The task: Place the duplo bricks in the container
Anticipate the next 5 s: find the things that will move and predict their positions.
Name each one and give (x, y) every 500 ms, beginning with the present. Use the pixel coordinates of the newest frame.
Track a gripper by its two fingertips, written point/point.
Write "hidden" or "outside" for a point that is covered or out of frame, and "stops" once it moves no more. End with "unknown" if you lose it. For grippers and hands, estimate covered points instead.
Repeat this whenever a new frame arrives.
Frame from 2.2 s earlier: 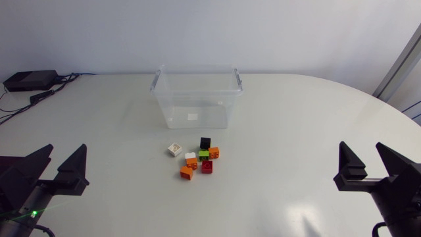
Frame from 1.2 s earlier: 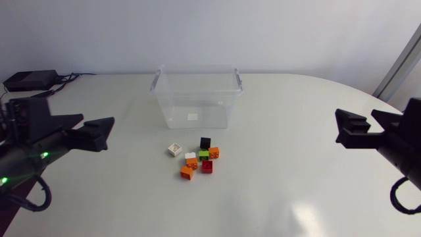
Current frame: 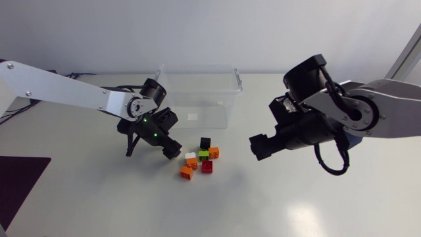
white duplo brick: (175, 149) (173, 138) (172, 126) (169, 108) (165, 86) (161, 64) (169, 56) (182, 85) (194, 113) stops
orange duplo brick: (214, 153) (214, 153) (214, 153) (214, 153) (215, 152) (216, 152) (216, 152) (223, 130) (230, 100) (224, 66) (214, 78)
robot's left gripper: (166, 147)/(178, 158) (171, 150)/(178, 156) (171, 135)/(177, 140) (162, 110)/(168, 115) (160, 104)/(166, 109) (158, 77)/(166, 82) (168, 62)/(175, 65) (175, 65)/(183, 68) (172, 63)/(192, 70) (155, 113)/(172, 129) (169, 144)/(183, 164)
robot's right gripper: (250, 154)/(277, 144) (240, 156)/(265, 146) (216, 160)/(241, 150) (210, 156)/(235, 148) (208, 155)/(232, 148) (210, 159)/(228, 150) (212, 155)/(220, 151) (222, 142)/(229, 138) (225, 104)/(234, 101) (221, 65)/(229, 63) (209, 63)/(217, 61)

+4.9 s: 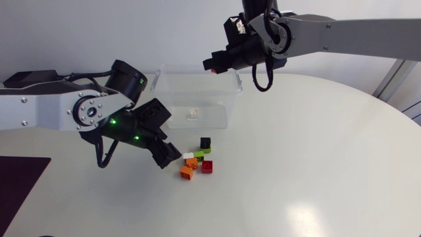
orange duplo brick: (215, 68) (209, 118) (205, 114) stops
orange duplo brick: (187, 172) (187, 172) hidden (186, 172) (183, 169) hidden (170, 125) (169, 102) (174, 92) (180, 81) (187, 96)
red duplo brick: (207, 167) (207, 167) (207, 167) (207, 167) (207, 167) (207, 167) (207, 167) (209, 162) (214, 150) (219, 139) (215, 108)
robot's left gripper: (166, 141)/(181, 161) (173, 161)/(189, 180) (175, 166)/(193, 180) (178, 171)/(192, 179) (179, 172)/(187, 177) (167, 154)/(174, 159) (162, 121)/(171, 126) (159, 96)/(168, 100) (163, 82)/(172, 86) (175, 73)/(183, 76) (161, 72)/(181, 79)
robot's right gripper: (211, 68)/(220, 66) (204, 66)/(227, 60) (222, 74)/(250, 67) (233, 106)/(261, 98) (228, 144)/(252, 130) (219, 181)/(232, 159) (209, 182)/(215, 159) (207, 177)/(210, 162) (209, 177)/(211, 169) (220, 152)/(222, 143) (214, 109)/(219, 102)

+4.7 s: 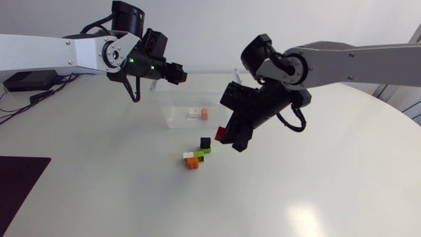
orange duplo brick: (182, 77) (190, 109) (193, 121) stops
red duplo brick: (221, 134) (212, 90) (208, 68) (209, 89) (218, 108) stops
orange duplo brick: (193, 163) (193, 163) (193, 163) (193, 163) (193, 163) (193, 162) (189, 147) (185, 129) (186, 94) (187, 67) (185, 73)
white duplo brick: (188, 157) (188, 157) (188, 157) (188, 157) (188, 157) (188, 157) (185, 142) (180, 124) (180, 90) hidden hidden
green duplo brick: (199, 157) (199, 157) (199, 157) (199, 157) (199, 157) (199, 156) (195, 142) (191, 123) (191, 88) (190, 61) (186, 74)
robot's left gripper: (174, 74)/(186, 78) (152, 77)/(173, 90) (158, 119)/(172, 139) (173, 140)/(181, 163) (186, 150)/(189, 175) (194, 147)/(197, 170) (197, 158)/(197, 171) (190, 153)/(190, 167) (186, 87)/(191, 99) (187, 63)/(195, 72) (183, 62)/(192, 70)
robot's right gripper: (222, 145)/(225, 137) (210, 96)/(215, 90) (206, 73)/(213, 70) (204, 71)/(214, 67) (205, 75)/(226, 68) (219, 98)/(240, 88) (224, 104)/(245, 93) (224, 104)/(246, 94) (211, 134)/(230, 119) (208, 155)/(224, 138) (209, 160)/(225, 142)

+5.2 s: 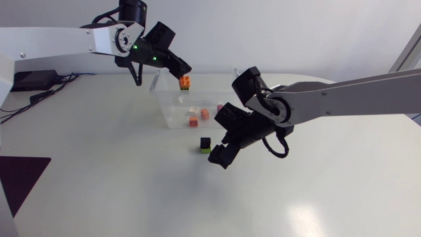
orange duplo brick: (184, 82) (185, 119) stops
green duplo brick: (184, 88) (184, 111) stops
black duplo brick: (205, 143) (205, 143) (205, 143) (205, 143) (208, 138) (211, 132) (211, 113) (209, 93) (209, 86) (209, 79) (212, 75)
green duplo brick: (205, 149) (205, 149) hidden hidden hidden (212, 136) (211, 120) (210, 100) (209, 92) (209, 85) (213, 81)
robot's left gripper: (178, 60)/(192, 72) (138, 56)/(159, 73) (121, 71)/(143, 90) (109, 88)/(133, 107) (95, 90)/(121, 109) (84, 97)/(112, 115) (77, 111)/(107, 128) (75, 115)/(106, 133) (74, 115)/(105, 133) (72, 121)/(104, 139) (69, 123)/(101, 142)
robot's right gripper: (208, 164)/(223, 145) (203, 157)/(212, 136) (205, 153)/(208, 131) (205, 159)/(206, 138) (206, 153)/(206, 147) (211, 152)/(211, 145) (214, 118)/(214, 111) (210, 105)/(211, 99) (207, 83)/(209, 76) (210, 90)/(212, 84) (213, 87)/(216, 81)

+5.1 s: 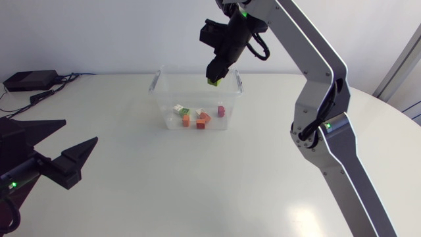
black duplo brick: (213, 74) (219, 70) (218, 77) (216, 78) (217, 84) (217, 97) (218, 112) (218, 122) stops
green duplo brick: (214, 80) (220, 76) (219, 83) (217, 84) (218, 90) (216, 98) (215, 108) (214, 114) stops
robot's left gripper: (69, 124)/(101, 143) (62, 123)/(96, 143) (54, 124)/(91, 141) (45, 125)/(84, 139) (43, 130)/(83, 142) (39, 131)/(80, 141) (38, 131)/(79, 141) (33, 132)/(74, 140) (36, 133)/(76, 142) (36, 133)/(76, 142) (39, 137)/(77, 146)
robot's right gripper: (213, 84)/(217, 79) (218, 79)/(224, 75) (217, 87)/(222, 83) (215, 87)/(221, 84) (215, 93)/(221, 90) (209, 87)/(227, 78) (219, 67)/(242, 57) (254, 8)/(287, 1) outside (291, 40)/(328, 31) (334, 78)/(379, 72)

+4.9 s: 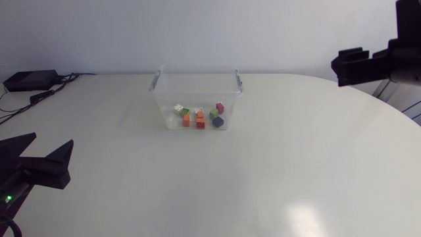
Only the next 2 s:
robot's left gripper: (39, 137)/(78, 145) (42, 138)/(80, 148) (45, 140)/(84, 150) (52, 145)/(89, 149) unknown
robot's right gripper: (326, 69)/(370, 61) (350, 104)/(396, 99) (343, 123)/(387, 119) (332, 144)/(371, 142) unknown

